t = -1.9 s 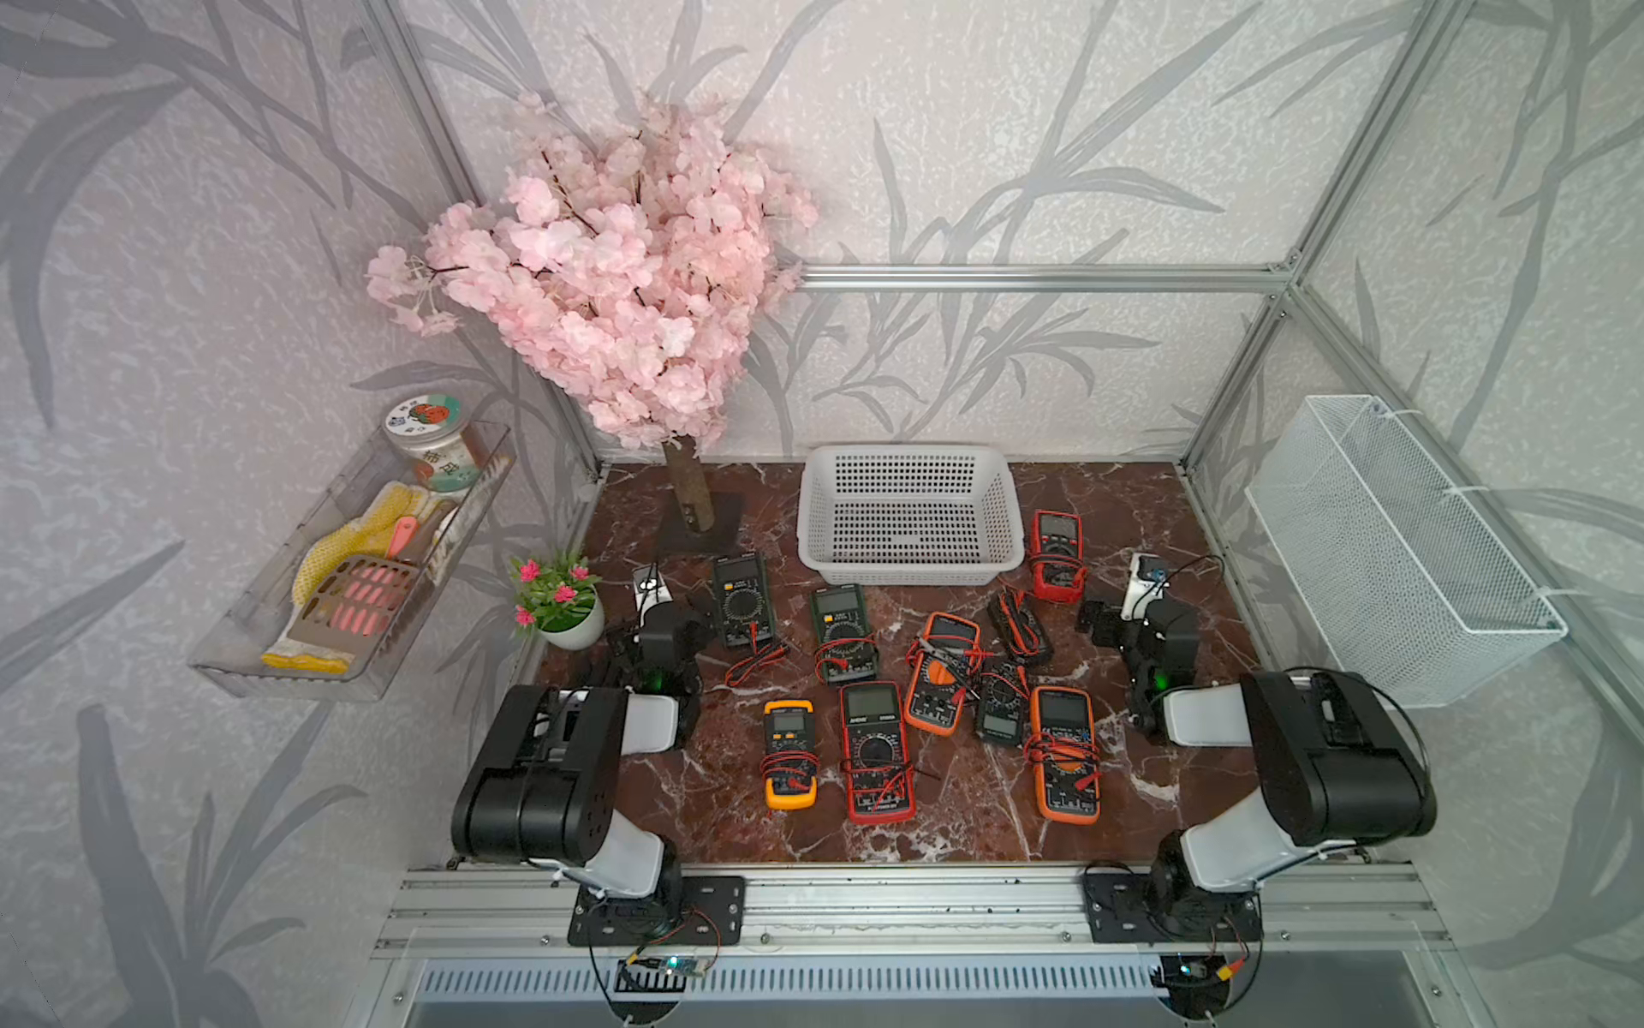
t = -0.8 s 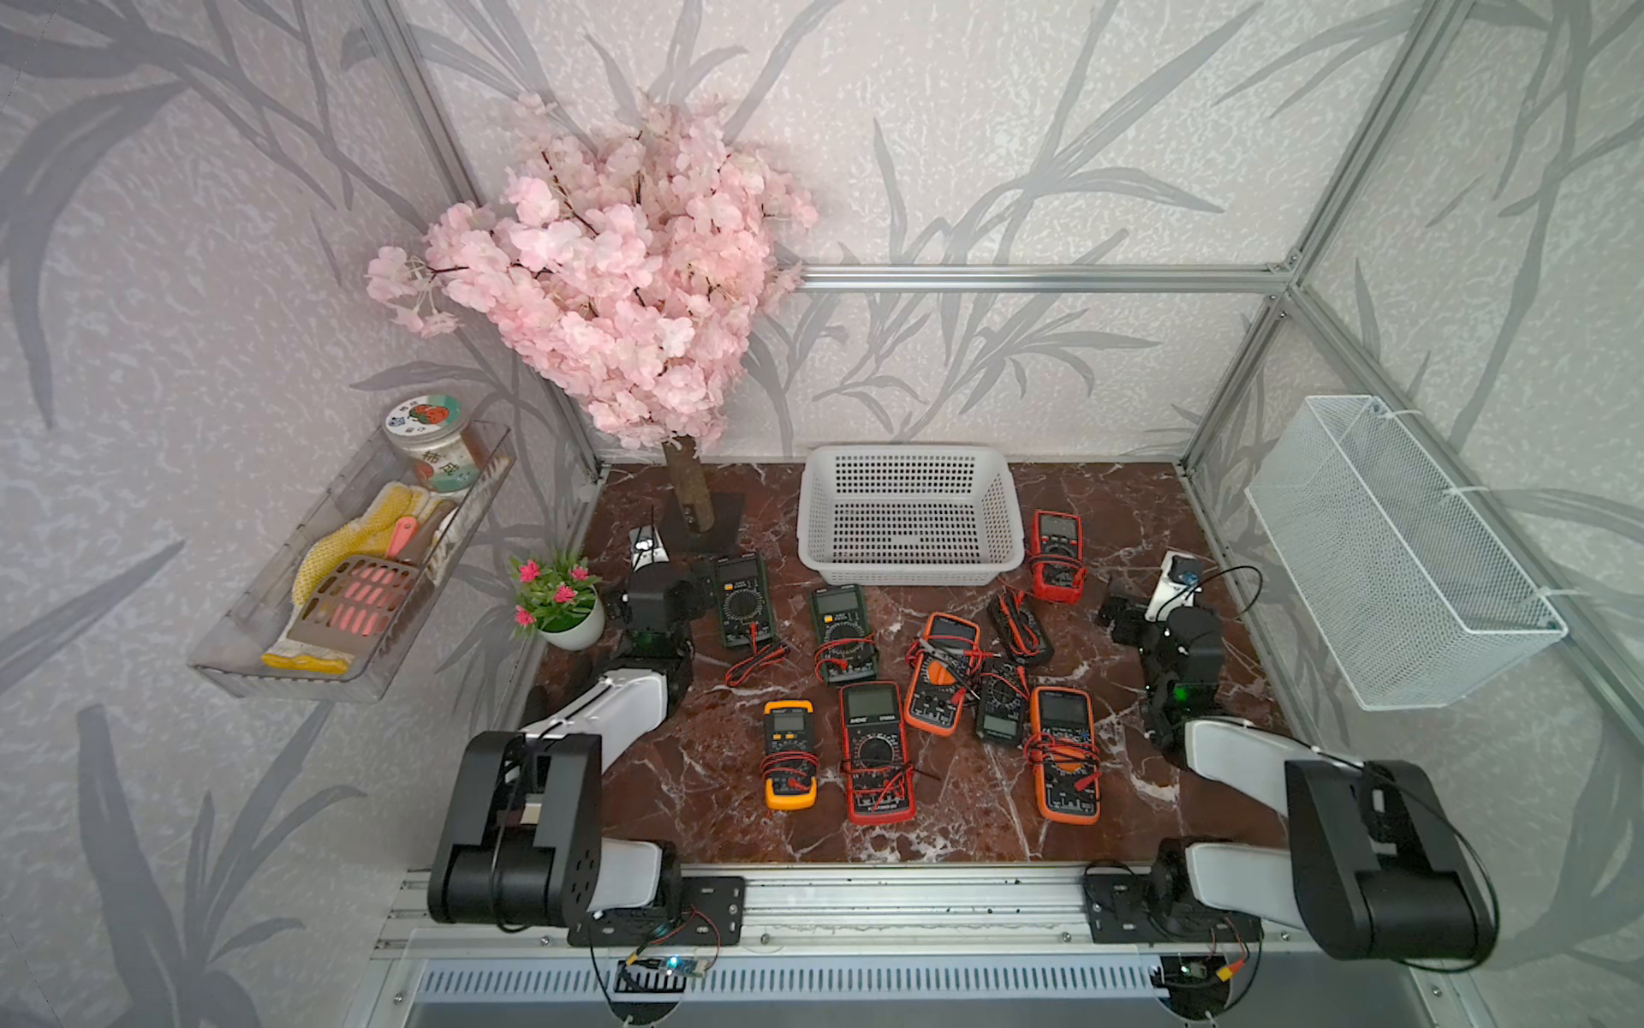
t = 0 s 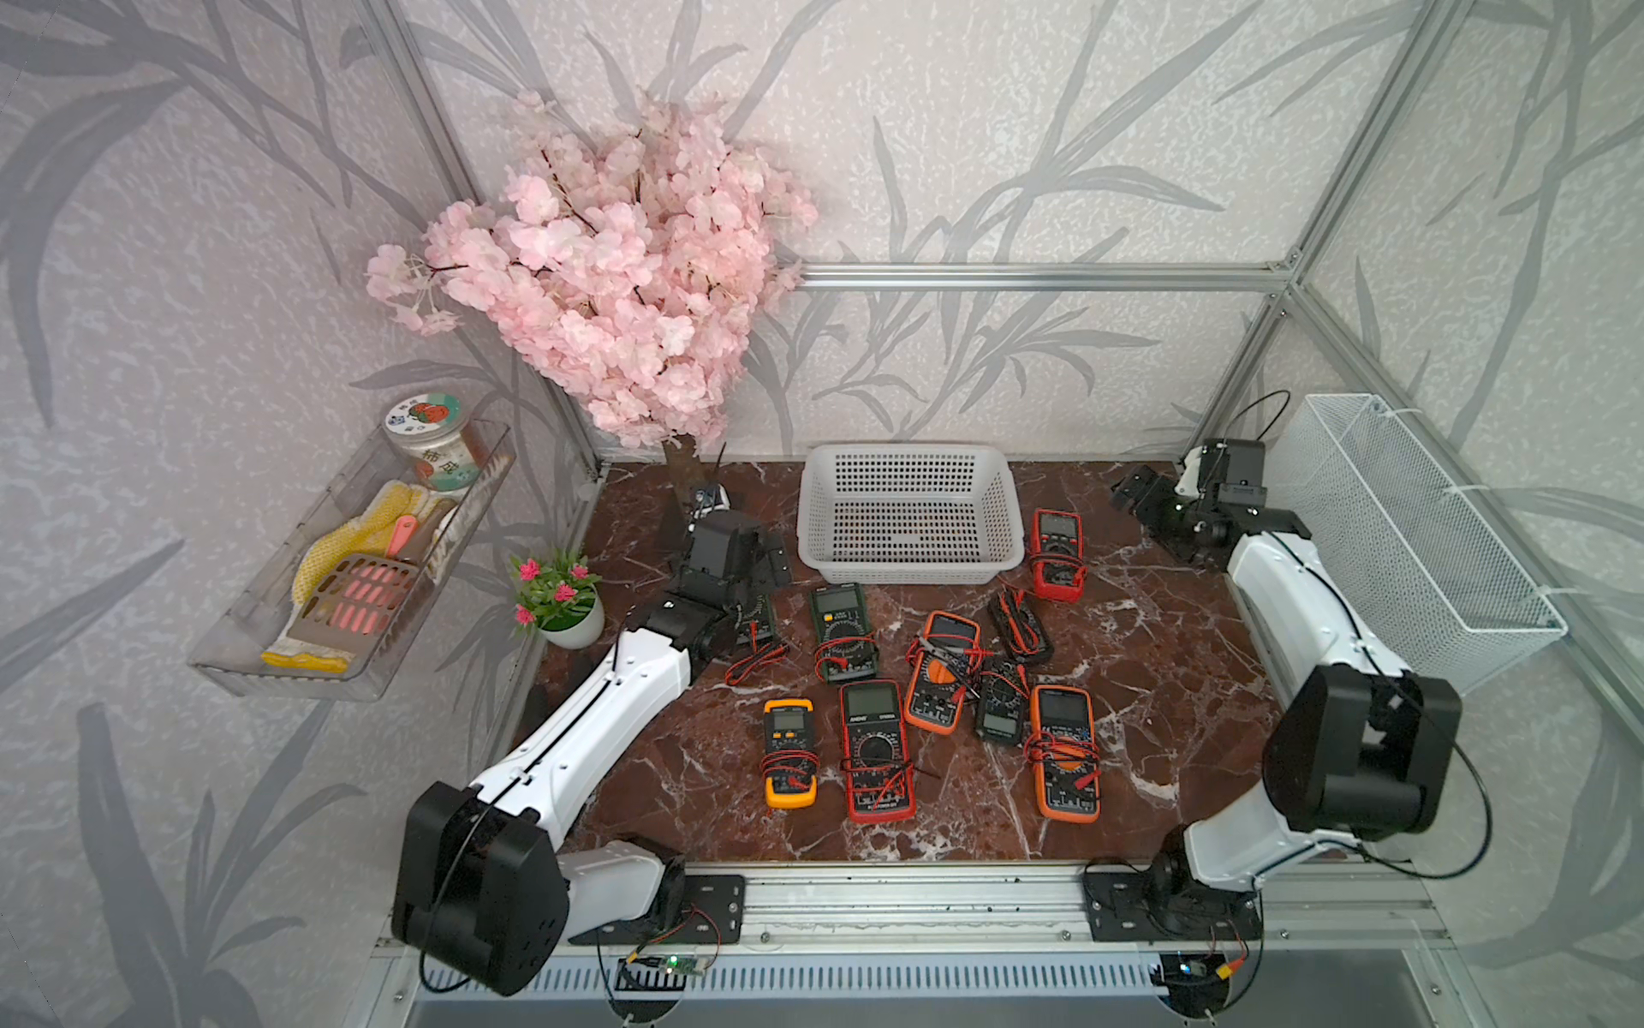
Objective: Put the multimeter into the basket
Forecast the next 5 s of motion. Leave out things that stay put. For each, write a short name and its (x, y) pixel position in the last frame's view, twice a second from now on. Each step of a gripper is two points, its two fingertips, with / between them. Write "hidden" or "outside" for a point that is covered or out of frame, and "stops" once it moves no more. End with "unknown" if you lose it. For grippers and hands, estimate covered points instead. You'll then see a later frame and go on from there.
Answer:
small red multimeter: (1056, 555) (1056, 555) (1056, 555) (1056, 556) (1062, 562) (1109, 546) (1092, 491) (1024, 494) (973, 502) (971, 519) (968, 524)
robot's left gripper: (709, 559)/(775, 543) (760, 549)/(823, 534) (790, 546)/(851, 534) (798, 548)/(859, 536) (800, 551)/(861, 539) (799, 553)/(860, 541) (795, 547)/(857, 535) (794, 537)/(856, 524) (792, 539)/(854, 527) (769, 548)/(832, 535) (715, 575)/(777, 553)
robot's right gripper: (1108, 490)/(1151, 527) (1069, 531)/(1116, 562) (1046, 539)/(1097, 560) (1031, 548)/(1083, 563) (1034, 557)/(1078, 568) (1087, 536)/(1136, 550) (1059, 478)/(1109, 494) (962, 460)/(1009, 466) (948, 504)/(993, 507) stops

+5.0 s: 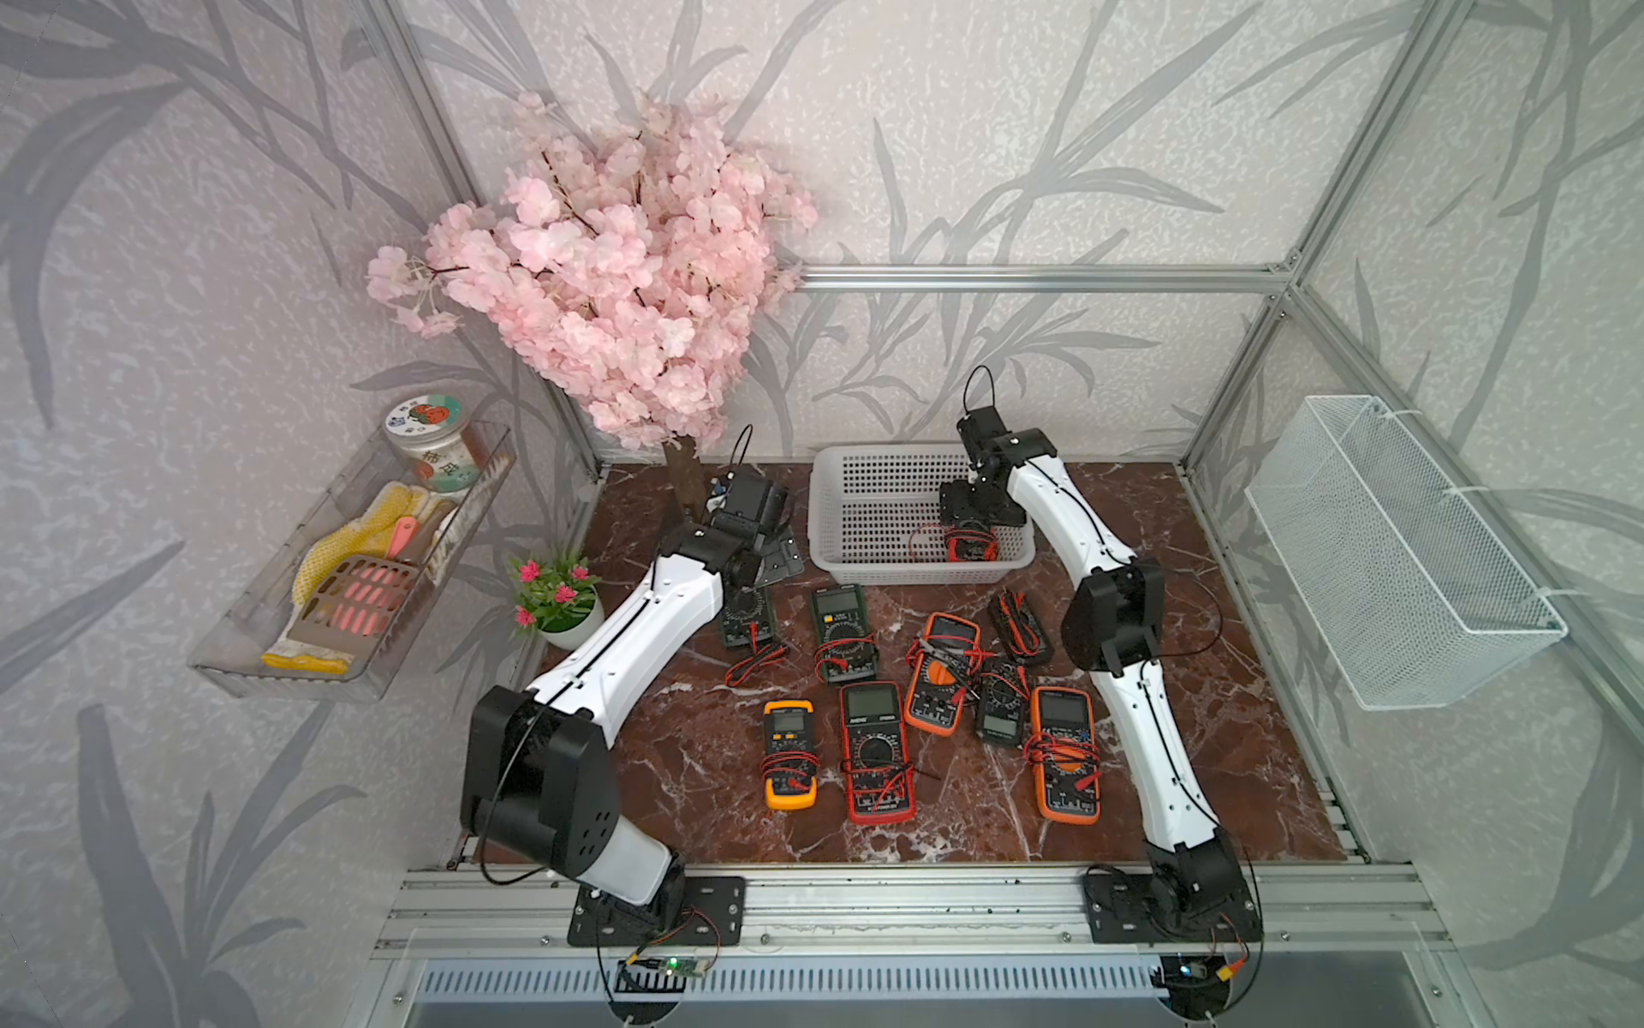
dark grey-green multimeter: (742, 604) (742, 604) (742, 604) (742, 604) (742, 604) (742, 604) (742, 592) (783, 552) (833, 506) (884, 460) (914, 476)
robot's left gripper: (718, 575)/(781, 553) (689, 600)/(750, 575) (696, 615)/(755, 596) (709, 617)/(767, 602) (715, 619)/(771, 605) (725, 621)/(769, 609) (725, 614)/(772, 599) (769, 572)/(818, 558) (830, 505)/(877, 493) (871, 483)/(915, 471) (901, 495)/(944, 485)
robot's right gripper: (947, 519)/(996, 520) (962, 476)/(1020, 482) (934, 497)/(986, 512) (882, 601)/(938, 587) (886, 608)/(943, 592) (890, 604)/(948, 587) (887, 580)/(945, 565) (928, 530)/(987, 531) (955, 513)/(1012, 525) (979, 523)/(1037, 539) (989, 540)/(1047, 555)

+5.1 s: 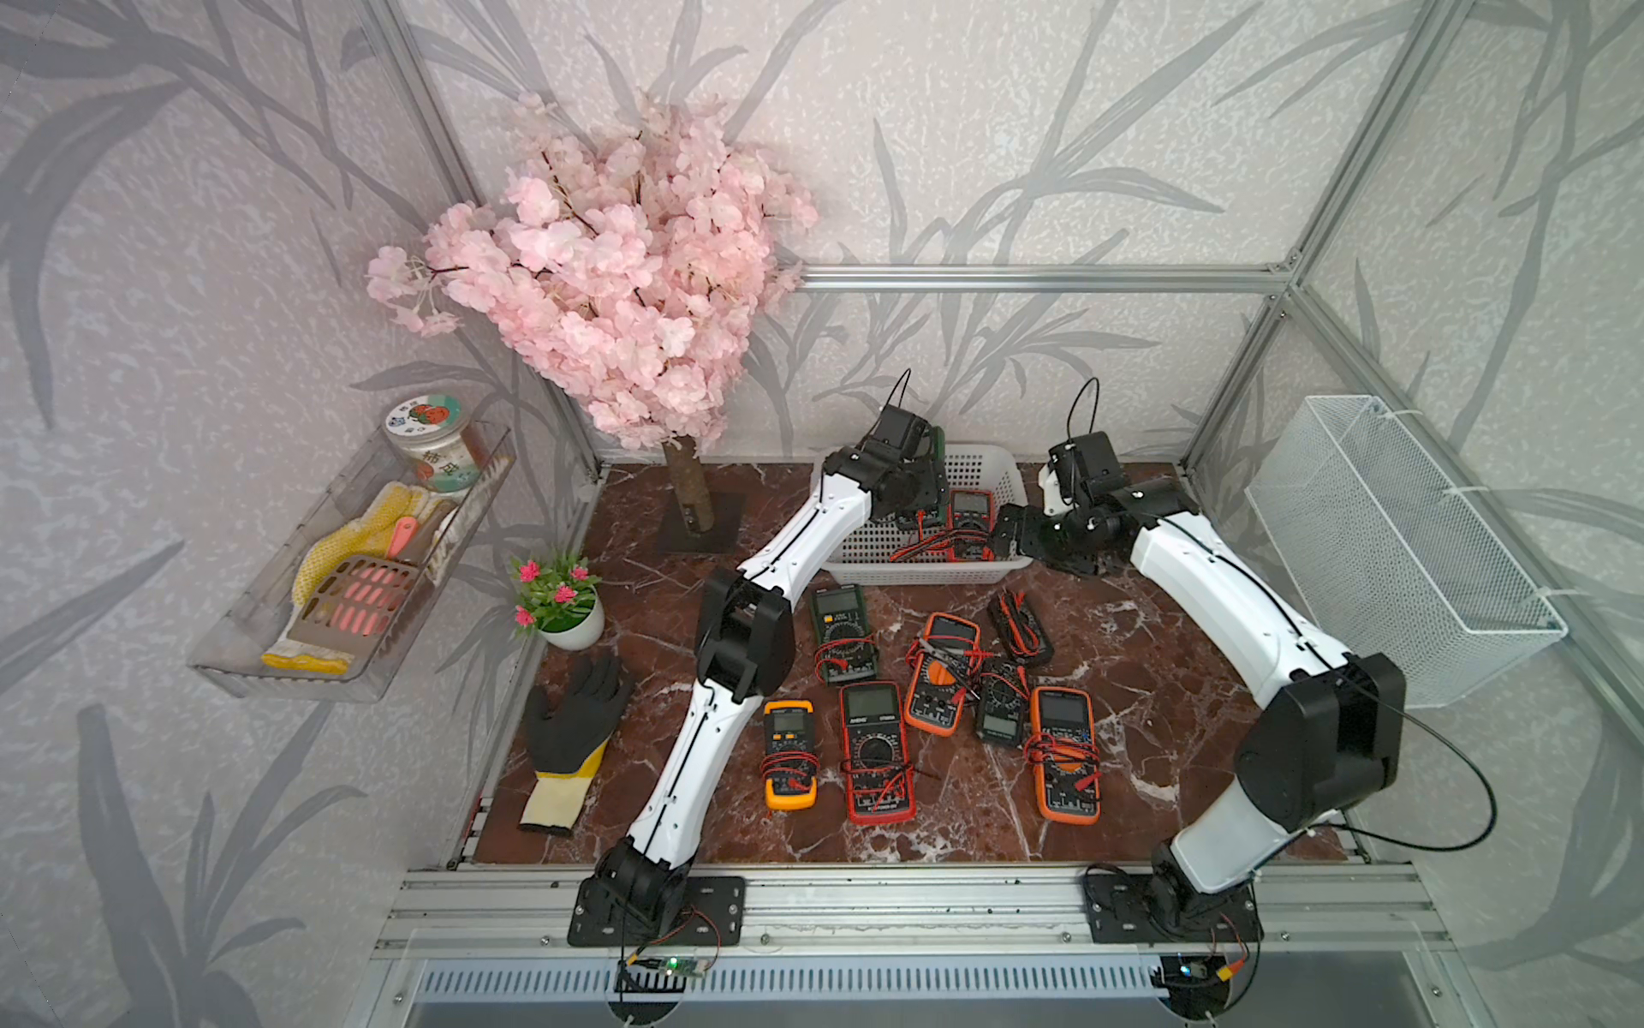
dark grey-green multimeter: (920, 481) (917, 511) stops
dark green multimeter with wrapped leads: (843, 632) (843, 632) (843, 632) (843, 632) (843, 632) (843, 632) (844, 633) (845, 635) (840, 632) (832, 604) (858, 527)
robot's left gripper: (903, 499)/(947, 489) (899, 524)/(942, 516) (901, 536)/(952, 526) (896, 513)/(951, 503) (819, 574)/(881, 562) (812, 623)/(871, 608) (818, 642)/(876, 631) (825, 647)/(875, 638) (818, 640)/(870, 631) (804, 605)/(859, 594) (831, 524)/(886, 517)
robot's right gripper: (990, 542)/(1048, 558) (994, 545)/(1051, 560) (994, 545)/(1051, 560) (991, 554)/(1046, 570) (965, 581)/(1021, 591) (944, 609)/(1002, 606) (947, 610)/(1004, 607) (950, 611)/(1008, 608) (948, 603)/(1007, 599) (945, 585)/(1004, 583) (949, 575)/(1008, 576)

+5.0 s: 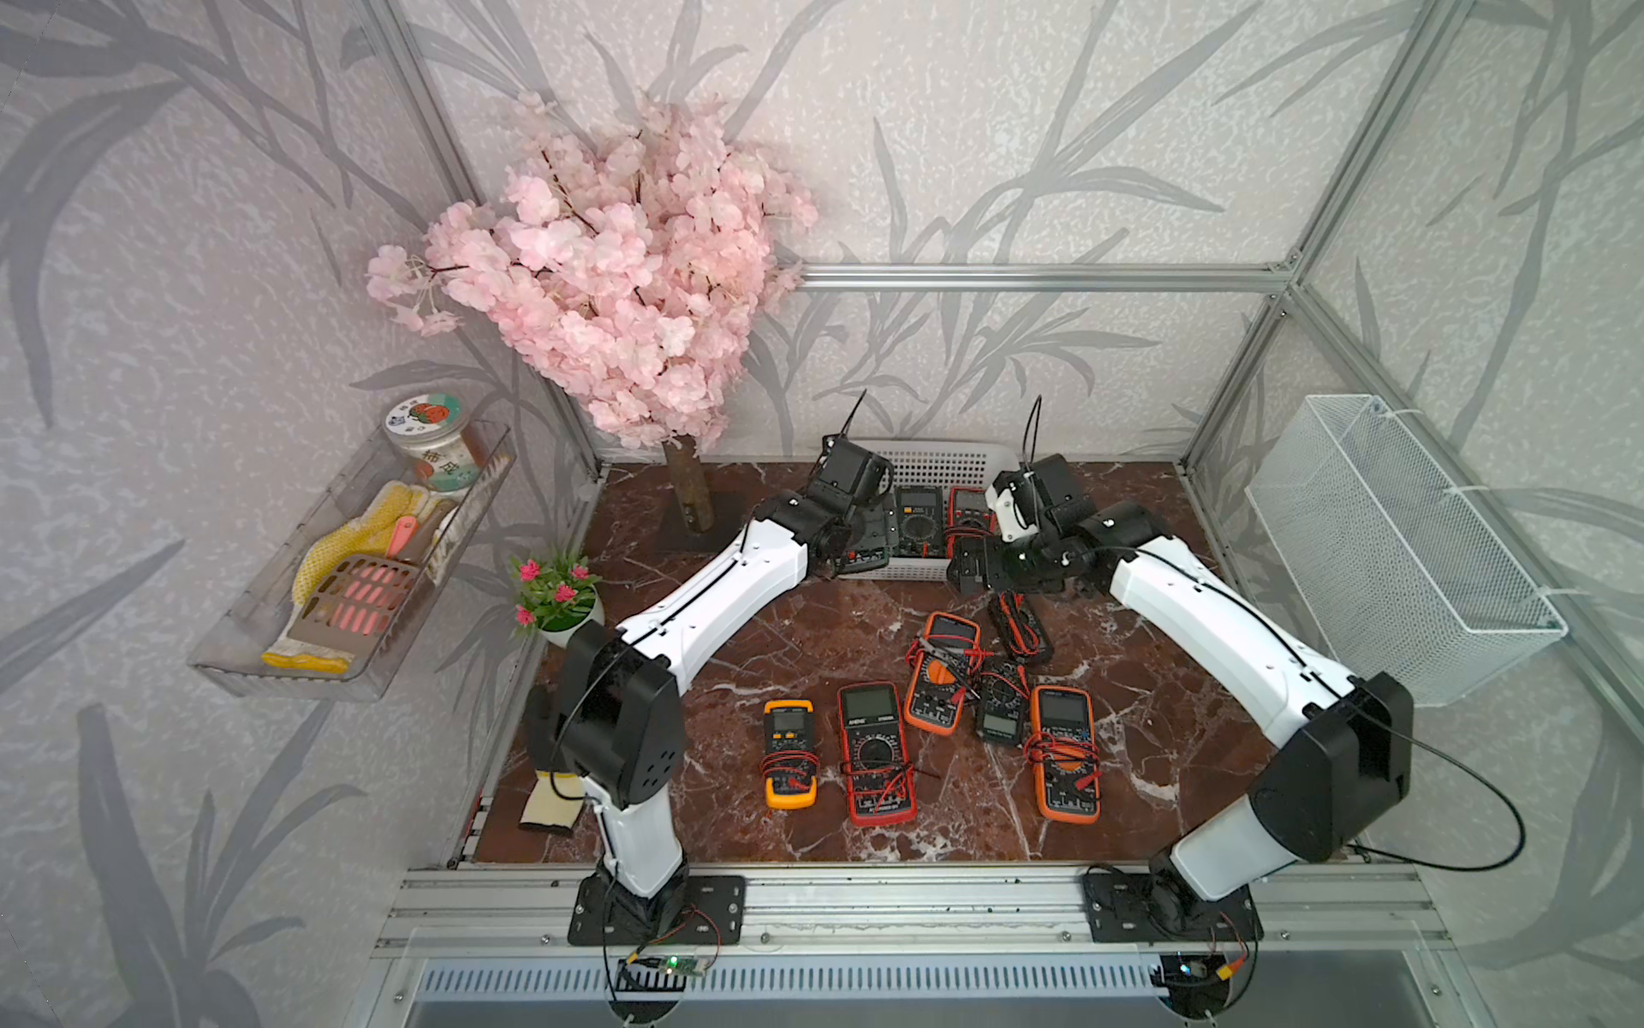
robot's left gripper: (831, 524)/(886, 517) (847, 490)/(897, 489) (841, 513)/(889, 515) (838, 518)/(891, 519) (838, 507)/(892, 505) (828, 539)/(889, 526) (834, 661)/(898, 646) (849, 718)/(914, 706) (843, 736)/(909, 726) (845, 748)/(907, 741) (831, 744)/(893, 739)
robot's right gripper: (949, 575)/(1008, 576) (956, 570)/(1015, 573) (943, 572)/(999, 576) (943, 571)/(999, 575) (948, 577)/(1005, 582) (954, 585)/(1011, 590) (967, 607)/(1024, 614) stops

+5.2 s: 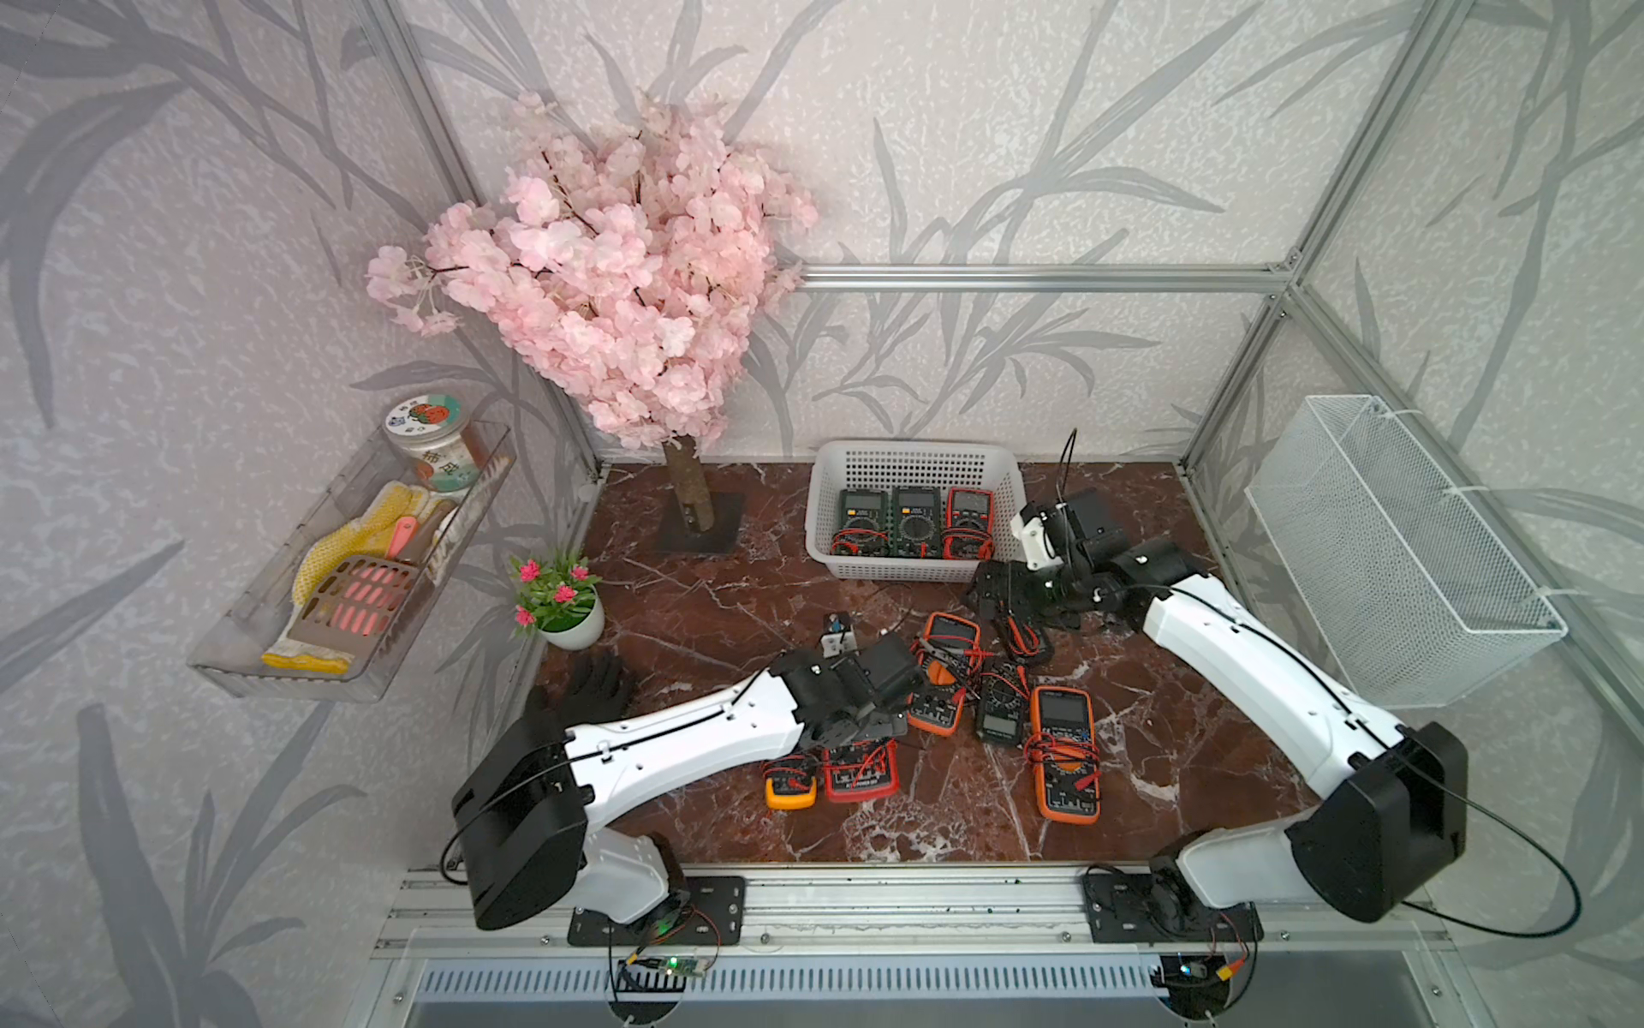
large red multimeter: (858, 730) (840, 612) (860, 506) stops
robot's left gripper: (826, 715)/(889, 706) (804, 597)/(864, 587) (833, 496)/(887, 497) (835, 487)/(886, 488) (833, 505)/(883, 507) (833, 506)/(887, 506) (855, 537)/(915, 536) (886, 648)/(949, 653) (914, 683)/(978, 694) (905, 694)/(968, 706) (907, 701)/(957, 712)
robot's right gripper: (964, 599)/(1020, 609) (948, 580)/(1001, 595) (943, 560)/(996, 573) (951, 565)/(1007, 573) (956, 578)/(1013, 586) (962, 582)/(1020, 590) (973, 605)/(1032, 613) (984, 611)/(1044, 621) (997, 619)/(1058, 631) stops

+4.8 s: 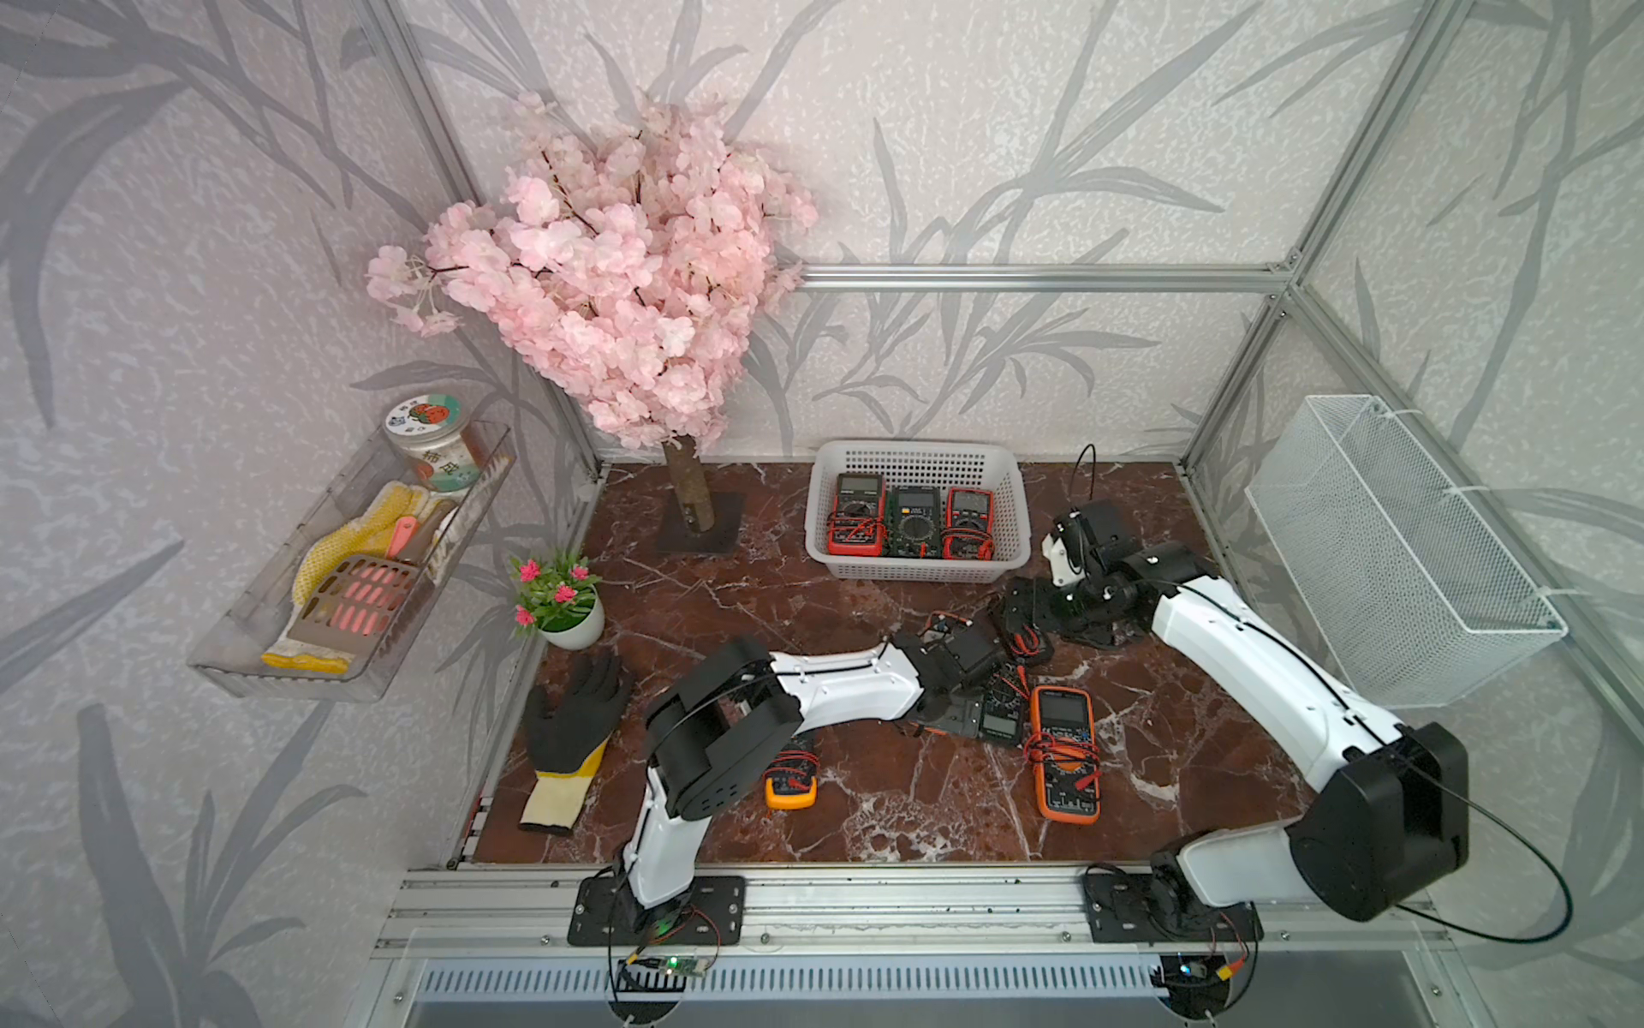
orange multimeter: (940, 671) (939, 669) (935, 668) (925, 670) (914, 672) (909, 673) (907, 671) (903, 669) (898, 622) (896, 533) (912, 503)
robot's left gripper: (903, 702)/(963, 714) (906, 699)/(956, 711) (897, 695)/(947, 709) (876, 684)/(928, 699) (874, 707)/(924, 721) (878, 707)/(932, 721) (874, 695)/(933, 710) (878, 691)/(927, 701) (868, 650)/(921, 659) (868, 537)/(919, 539) (891, 512)/(938, 517)

